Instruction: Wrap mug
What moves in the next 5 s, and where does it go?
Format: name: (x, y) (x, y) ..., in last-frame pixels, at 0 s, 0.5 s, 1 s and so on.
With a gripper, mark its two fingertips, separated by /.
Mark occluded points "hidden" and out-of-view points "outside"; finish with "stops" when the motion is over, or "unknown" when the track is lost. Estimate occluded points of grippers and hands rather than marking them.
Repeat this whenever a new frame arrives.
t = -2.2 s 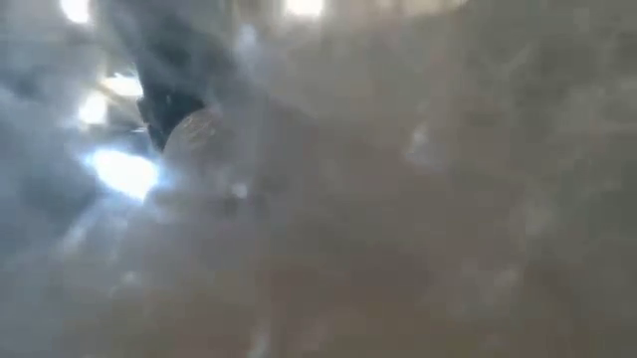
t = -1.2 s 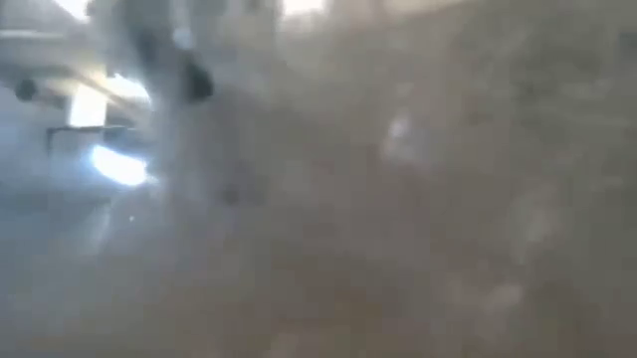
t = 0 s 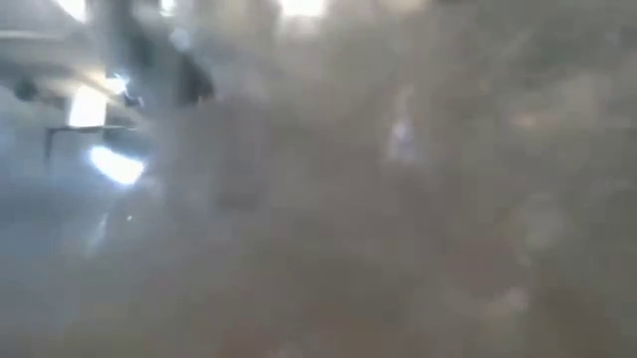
black robot gripper: (225, 203)/(251, 197) (225, 204)/(251, 197) (225, 206)/(251, 197) (224, 207)/(250, 197) (223, 207)/(249, 197) (222, 202)/(250, 192) (220, 196)/(251, 185) (219, 195)/(251, 183) (219, 195)/(251, 183) (220, 195)/(252, 183) (217, 200)/(247, 189)

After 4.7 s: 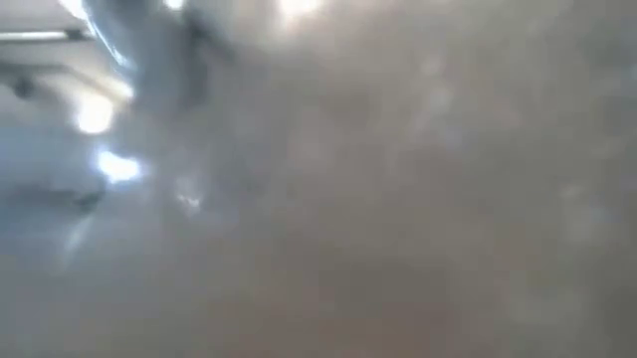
black robot gripper: (221, 195)/(253, 183) (214, 204)/(243, 193) (209, 211)/(235, 201) stops

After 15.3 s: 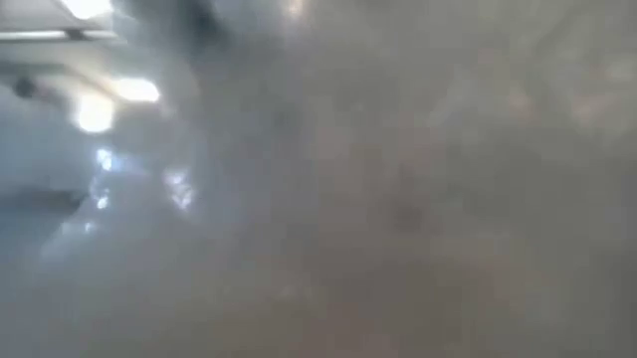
black robot gripper: (201, 203)/(225, 197) (201, 203)/(225, 197) (201, 203)/(225, 197) (201, 203)/(225, 197) (199, 202)/(225, 196) (187, 202)/(216, 194) (171, 205)/(201, 194) (164, 210)/(194, 198) (199, 229)/(217, 223) stops

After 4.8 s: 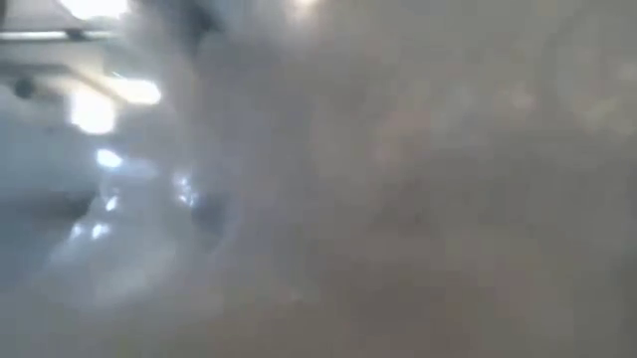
black robot gripper: (203, 233)/(221, 225) (201, 233)/(219, 225) (211, 224)/(231, 216) (243, 207)/(270, 196) (219, 239)/(245, 215) stops

